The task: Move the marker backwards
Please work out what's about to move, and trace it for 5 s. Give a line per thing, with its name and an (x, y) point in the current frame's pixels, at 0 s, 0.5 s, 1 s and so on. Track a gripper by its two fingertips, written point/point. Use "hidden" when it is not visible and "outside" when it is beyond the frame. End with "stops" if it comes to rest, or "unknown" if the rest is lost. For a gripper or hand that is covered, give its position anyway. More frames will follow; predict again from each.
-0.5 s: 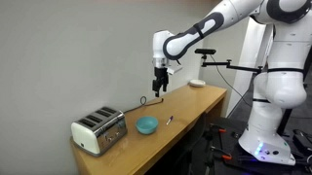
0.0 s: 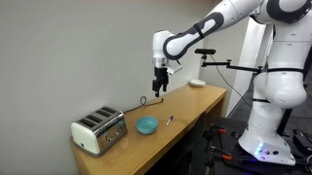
gripper: (164, 92)/(157, 96) (164, 92)/(157, 96) (158, 91)/(151, 96) (156, 103)/(147, 108) (157, 114)/(146, 116) (161, 114)/(150, 115) (162, 114)/(151, 115) (169, 115)/(159, 115) (170, 120)/(160, 118) (171, 123)/(161, 120) (170, 123)/(162, 120)

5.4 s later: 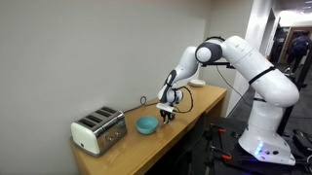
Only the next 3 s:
white marker with purple cap: (167, 119) (167, 119) (164, 114) (160, 109) (158, 110) (158, 112) (157, 113)
gripper: (168, 123)/(165, 121) (167, 122)/(166, 122) (164, 115)/(163, 114) (159, 110)/(158, 110) (156, 114)/(155, 113) (158, 111)/(152, 110) (160, 105)/(150, 105)

